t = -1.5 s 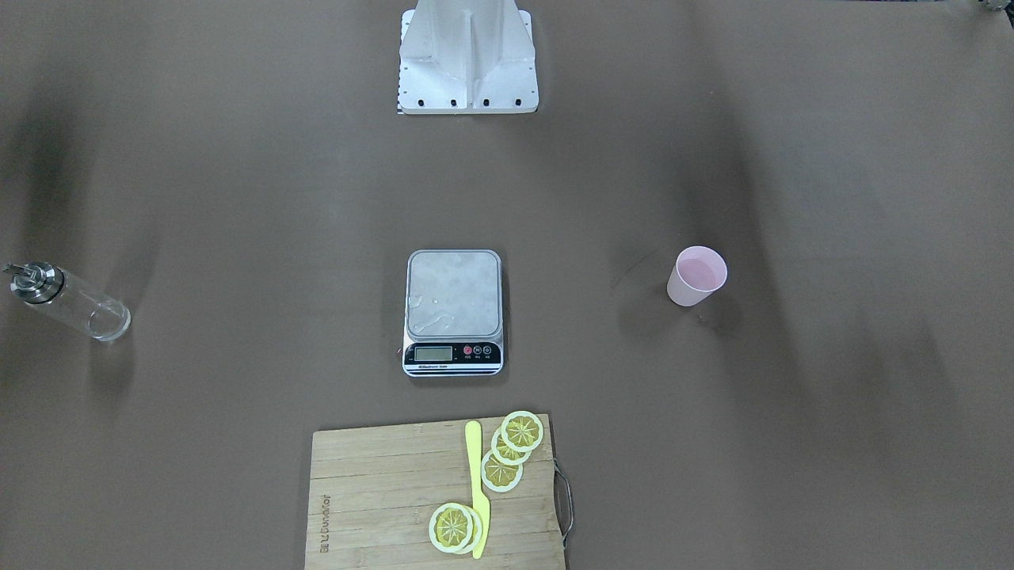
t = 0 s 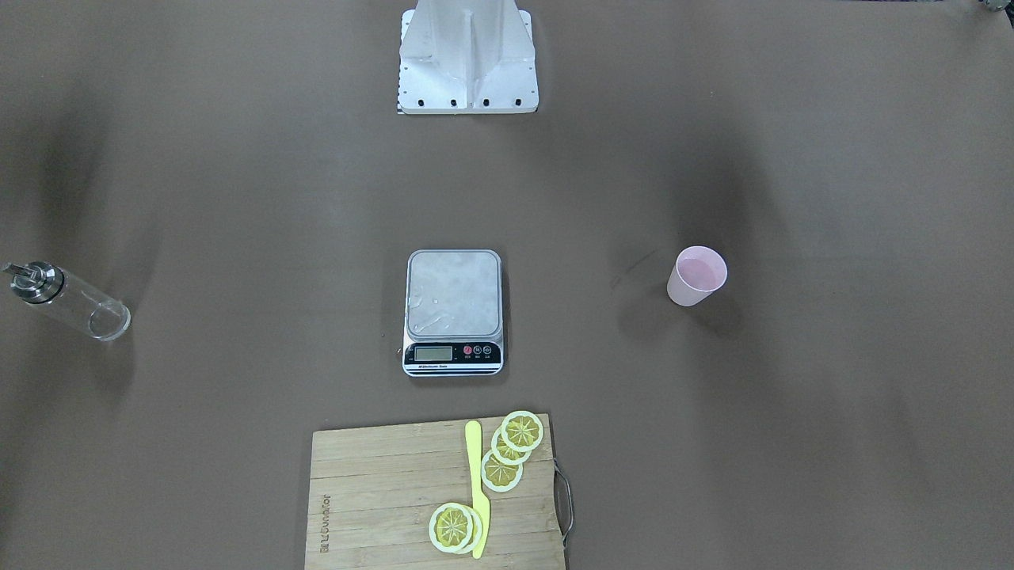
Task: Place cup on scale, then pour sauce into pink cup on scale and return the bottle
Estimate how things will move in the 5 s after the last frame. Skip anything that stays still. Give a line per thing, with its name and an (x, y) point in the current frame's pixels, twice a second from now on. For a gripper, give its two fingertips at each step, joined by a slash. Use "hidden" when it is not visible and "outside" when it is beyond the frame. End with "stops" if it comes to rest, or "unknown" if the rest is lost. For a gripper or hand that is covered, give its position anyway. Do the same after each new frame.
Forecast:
pink plastic cup: (697, 275) (697, 275) (697, 275) (697, 275) (697, 275) (697, 275) (693, 272) (689, 270) (656, 268) (564, 268) (472, 269)
robot's left gripper: outside outside outside/(970, 279) (891, 297)/(835, 287) (800, 285)/(748, 282) (753, 282)/(711, 278) (718, 278)/(707, 276) (711, 273)/(710, 272) (678, 269)/(677, 269) (576, 259)/(574, 259) (488, 272)/(487, 273)

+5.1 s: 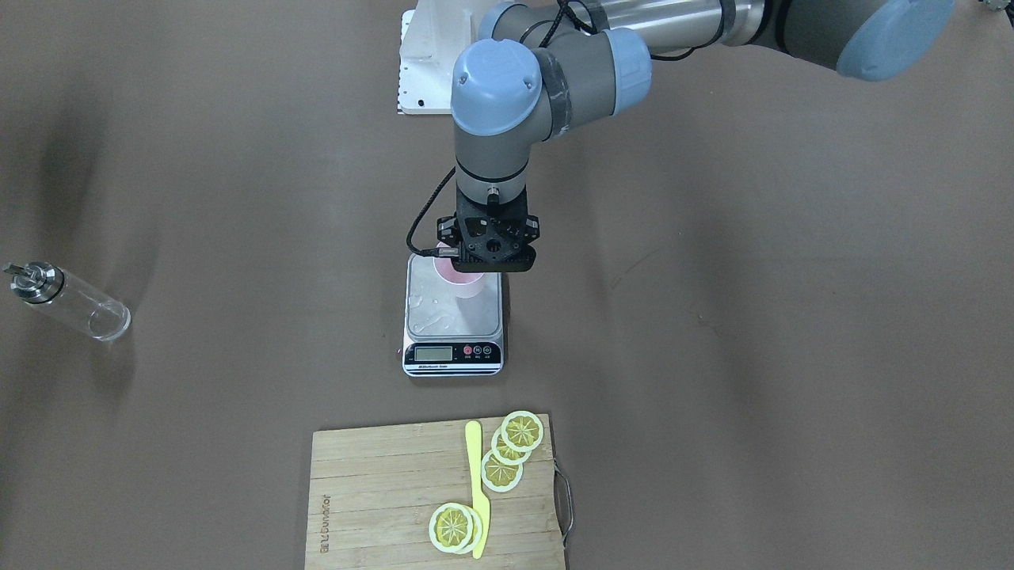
robot's left gripper: (483, 274)/(482, 274) (471, 284)/(469, 284) (470, 285)/(463, 285) (487, 284)/(441, 280) (569, 276)/(496, 268) (834, 288)/(751, 272) outside/(973, 273) outside outside stops

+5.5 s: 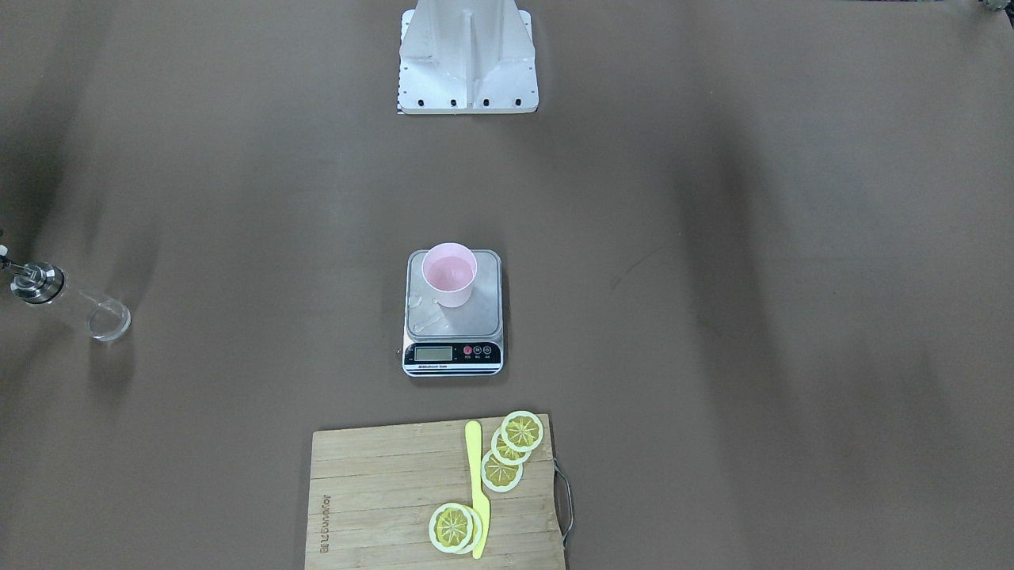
robot's right gripper: outside (1, 293)/outside (23, 298)/outside (47, 304)/outside (56, 304)/(10, 359) (62, 303)/(17, 358) (63, 301)/(18, 357) (65, 302)/(21, 358) (67, 303)/(24, 357) (71, 311)/(41, 351) (74, 306)/(45, 346)

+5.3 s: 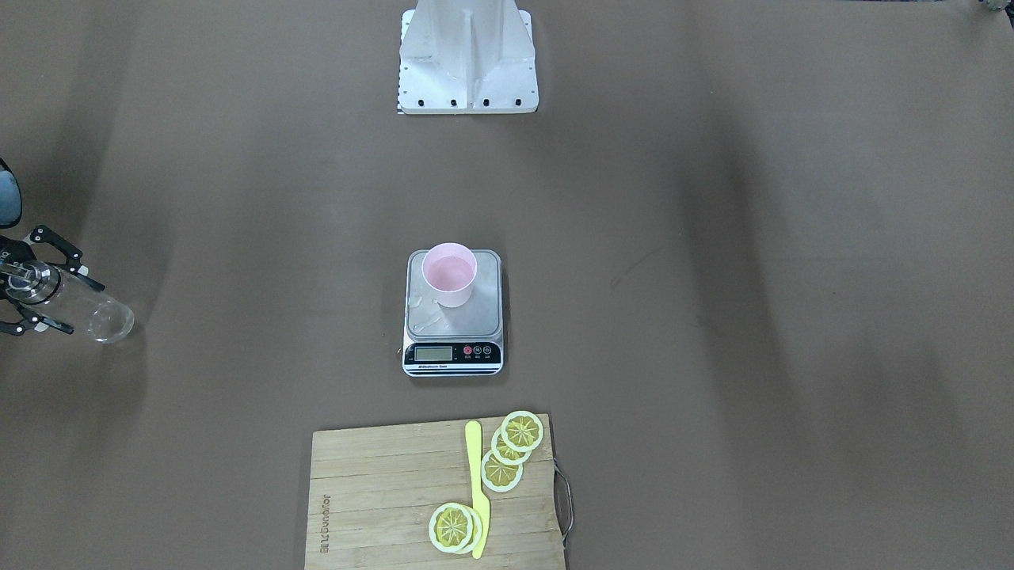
clear glass bottle with metal spout: (70, 301) (66, 321) (64, 339) (78, 345) (107, 337) (156, 313) (191, 286) (214, 257) (247, 247) (280, 241) (314, 234)
robot's right gripper: (70, 309)/(40, 351) (71, 322)/(40, 366) (66, 348)/(31, 392) (87, 352)/(50, 397) (117, 358)/(76, 404) (170, 326)/(128, 369) (194, 274)/(156, 307) (217, 257)/(186, 285) (233, 235)/(208, 260) (255, 235)/(235, 260) (283, 234)/(268, 262)

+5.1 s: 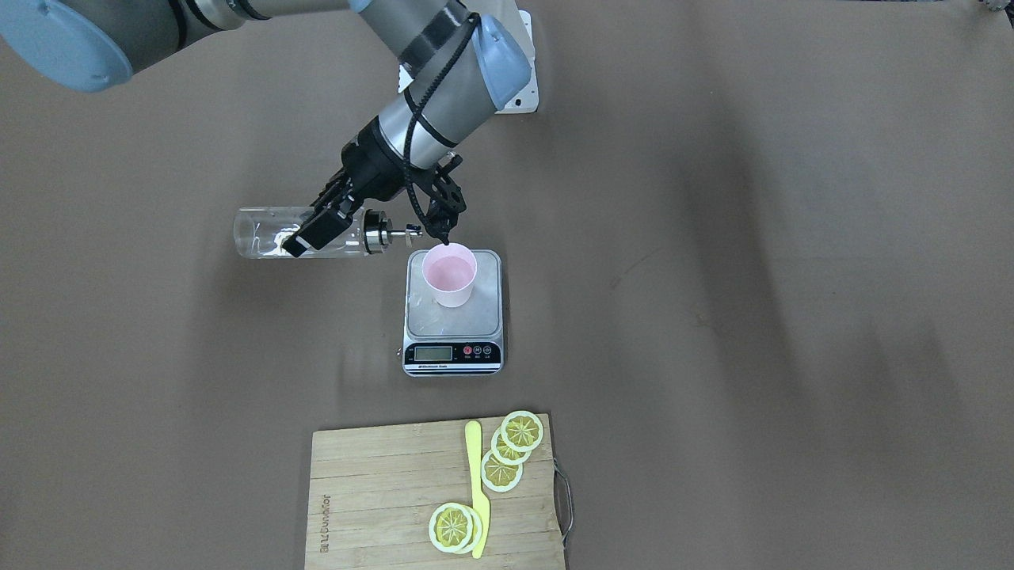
clear glass bottle with metal spout: (318, 233) (326, 237) (326, 228) (326, 221) (326, 217) (326, 213) (324, 208) (321, 203) (319, 197) stops
robot's right gripper: (288, 234)/(273, 263) (298, 238)/(286, 270) (296, 222)/(286, 253) (293, 220)/(284, 251) (294, 215)/(286, 247) (295, 210)/(287, 243) (291, 202)/(283, 234) (289, 199)/(280, 231) (286, 192)/(277, 224) stops

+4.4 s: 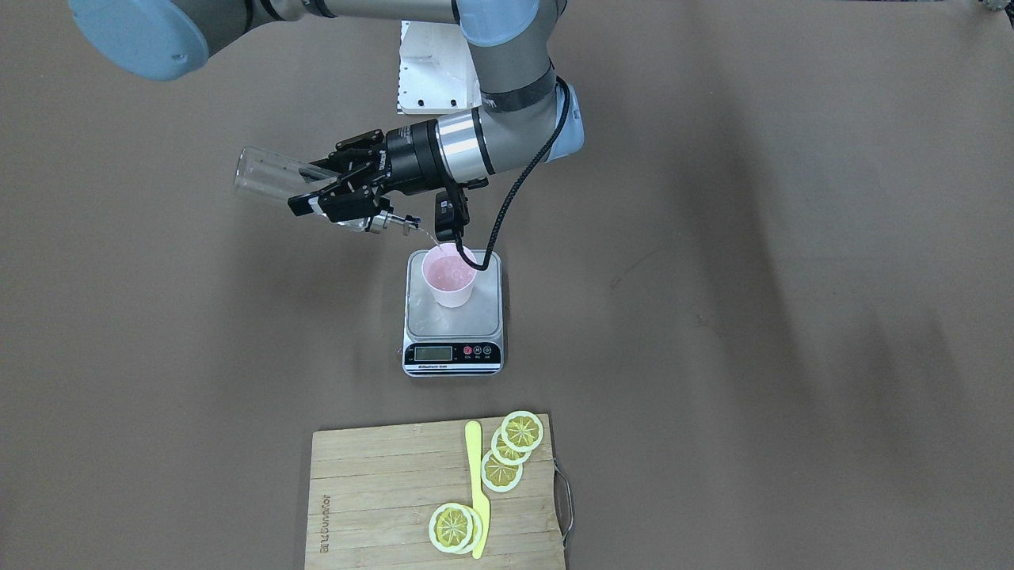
clear glass bottle with metal spout: (317, 192) (319, 191) (321, 200) (326, 229) (308, 256) (262, 279) (217, 302) (160, 304) (103, 305) (78, 304) (86, 302)
robot's right gripper: (284, 185)/(275, 217) (284, 184)/(275, 216) (292, 193)/(282, 223) (302, 232)/(291, 260) (287, 264)/(271, 290) (261, 296)/(234, 328) (200, 311)/(168, 350) (132, 299)/(99, 343) (78, 314)/(49, 358) (70, 305)/(41, 348) (90, 308)/(62, 351)

